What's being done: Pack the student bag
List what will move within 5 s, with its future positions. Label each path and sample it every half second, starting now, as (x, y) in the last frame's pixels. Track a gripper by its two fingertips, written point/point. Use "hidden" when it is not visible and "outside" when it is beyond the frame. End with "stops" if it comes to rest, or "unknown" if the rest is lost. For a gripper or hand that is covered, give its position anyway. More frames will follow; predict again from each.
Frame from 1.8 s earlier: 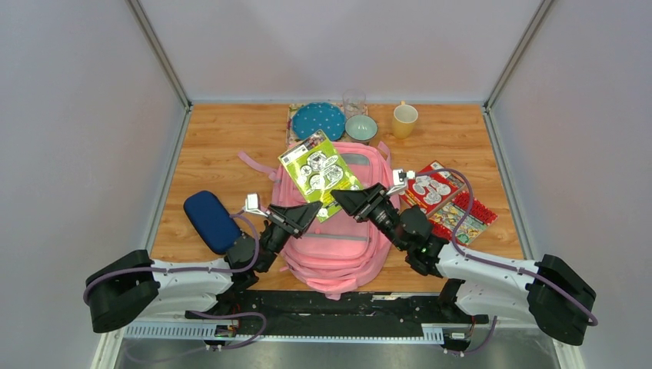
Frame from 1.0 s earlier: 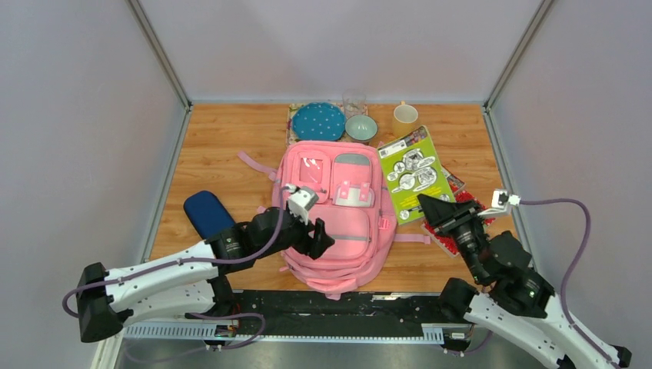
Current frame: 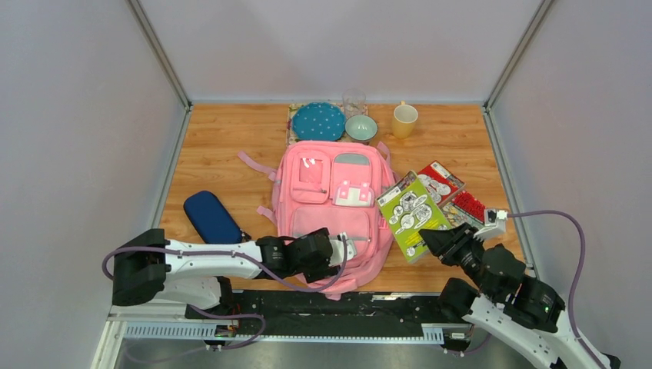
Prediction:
green book: (415, 216) (419, 223) (423, 229) (425, 235) (421, 238) (419, 239) (419, 240) (419, 240) (419, 240) (419, 240) (428, 233)
pink backpack: (334, 215) (336, 205) (337, 204) (337, 204) (337, 204) (337, 204) (337, 204) (337, 203) stops
robot's left gripper: (315, 244)/(322, 266) (322, 245)/(322, 245) (326, 236)/(326, 236) (325, 231)/(333, 249) (323, 231)/(330, 249) (324, 225)/(331, 243) (325, 228)/(331, 245) (326, 229)/(331, 246) (330, 235)/(331, 237) (331, 232)/(331, 232) (337, 221)/(337, 221)
robot's right gripper: (422, 231)/(426, 232) (427, 235)/(431, 237) (428, 240)/(432, 242) (433, 246)/(437, 248) (429, 249)/(433, 250) (427, 250)/(431, 252) (427, 250)/(431, 252) (427, 250)/(431, 252) (427, 250)/(431, 252) (427, 250)/(431, 252) (437, 246)/(440, 248)

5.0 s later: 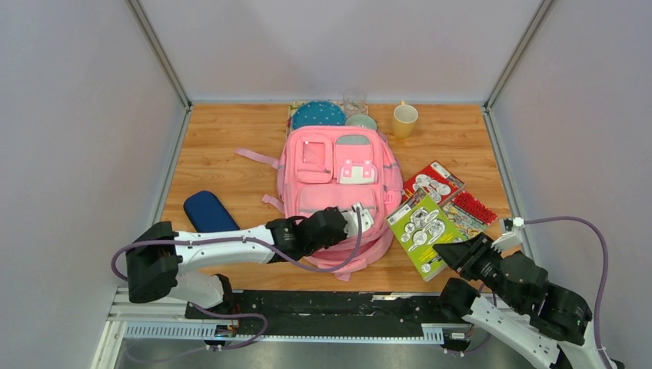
green book: (428, 233) (446, 234) (411, 237) (384, 234) (371, 219) (353, 211) hidden hidden hidden hidden hidden
pink backpack: (338, 198) (339, 196) (339, 195) (339, 194) (338, 195) (337, 200) (333, 196) (324, 203) (318, 206) stops
robot's left gripper: (337, 222)/(337, 222) (335, 213)/(335, 213) (338, 210)/(338, 210) (341, 204)/(341, 204) (343, 204)/(343, 204) (347, 208)/(347, 208) (349, 202)/(349, 202) (338, 209)/(338, 209) stops
robot's right gripper: (436, 246)/(440, 248) (456, 248)/(459, 250) (415, 255)/(419, 258) (389, 242)/(391, 245) (378, 227)/(379, 229) (363, 219)/(365, 222) (345, 204)/(347, 207) (346, 210)/(350, 213) (347, 221)/(353, 227) (345, 221)/(347, 224) (329, 215)/(331, 217)

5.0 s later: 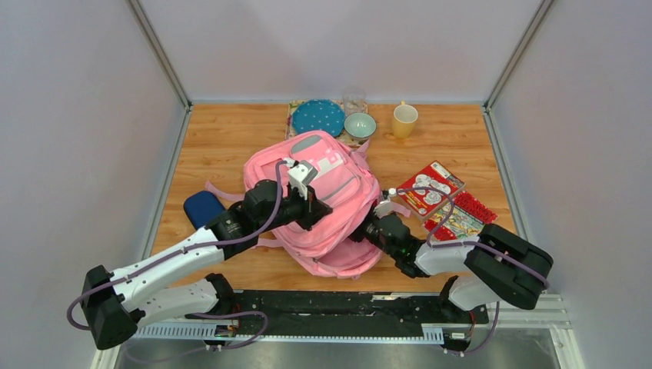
robot's left gripper: (332, 209)/(332, 209) (328, 209)/(328, 209) (329, 212)/(329, 212) (329, 211)/(329, 211) (328, 212)/(328, 212) (323, 218)/(323, 218) (324, 206)/(324, 206) (312, 195)/(312, 195) (305, 188)/(305, 188) (297, 181)/(297, 181) (304, 203)/(304, 203)
robot's right gripper: (328, 214)/(330, 217) (327, 211)/(334, 220) (345, 220)/(353, 228) (338, 228)/(338, 228) (335, 225)/(338, 228) (355, 233)/(361, 237) (349, 258)/(353, 260) (347, 255)/(350, 257) (349, 254)/(352, 257) (351, 251)/(354, 254) (358, 244)/(367, 251)

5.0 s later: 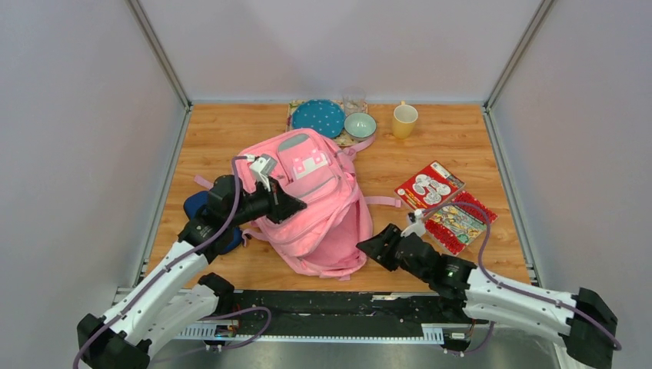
robot's left gripper: (304, 203)/(304, 203) (303, 214)/(303, 214) (303, 214)/(303, 214) (304, 219)/(304, 219) (305, 223)/(305, 223) (304, 222)/(304, 222) (282, 218)/(289, 221) (288, 258)/(294, 260) (289, 268)/(296, 272) (294, 259)/(304, 265) (301, 262)/(304, 264)
robot's right gripper: (358, 245)/(367, 251) (363, 240)/(374, 244) (327, 240)/(338, 242) (324, 228)/(337, 234) (333, 231)/(342, 236) (338, 244)/(338, 244) (352, 227)/(352, 227) (350, 215)/(350, 215) stops

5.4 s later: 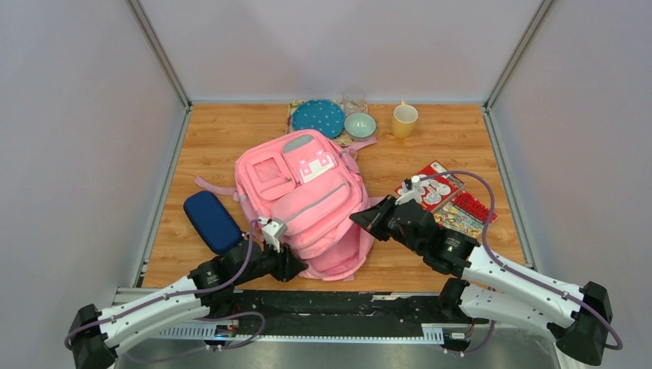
robot's left gripper: (301, 260)/(307, 264) (302, 261)/(302, 261) (292, 254)/(292, 254) (287, 249)/(287, 249) (285, 248)/(285, 248) (282, 246)/(282, 246) (280, 249)/(280, 249) (274, 226)/(292, 232) (338, 192)/(359, 206) (385, 165)/(401, 176) (390, 183)/(405, 192)
robot's right gripper: (352, 215)/(352, 215) (352, 215)/(352, 215) (354, 216)/(354, 216) (358, 212)/(358, 212) (358, 212)/(358, 212) (365, 205)/(365, 205) (367, 202)/(367, 202) (379, 212)/(393, 225) (436, 185)/(459, 207) (442, 178)/(457, 201) (434, 184)/(449, 205)

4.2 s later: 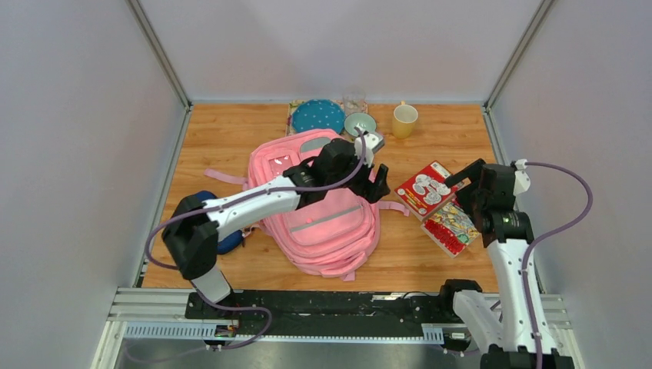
red book with white bubbles: (430, 190) (430, 190) (430, 190) (430, 190) (432, 190) (433, 191) (413, 187) (384, 200) (369, 212) (367, 215) (363, 218)
robot's left gripper: (369, 175)/(388, 190) (389, 170)/(405, 181) (391, 183)/(406, 192) (399, 189)/(410, 196) (401, 199)/(406, 202) (401, 203)/(408, 206) (369, 177)/(384, 189) (321, 216)/(337, 226) (329, 216)/(341, 222) (343, 213)/(352, 216) (356, 207)/(356, 207)
robot's right gripper: (448, 179)/(466, 203) (439, 177)/(454, 199) (431, 188)/(445, 208) (426, 192)/(436, 207) (426, 198)/(430, 203) (426, 196)/(426, 196) (423, 181)/(423, 181) (376, 219)/(376, 219) (370, 223)/(370, 223) (369, 226)/(369, 226) (368, 232)/(368, 232)

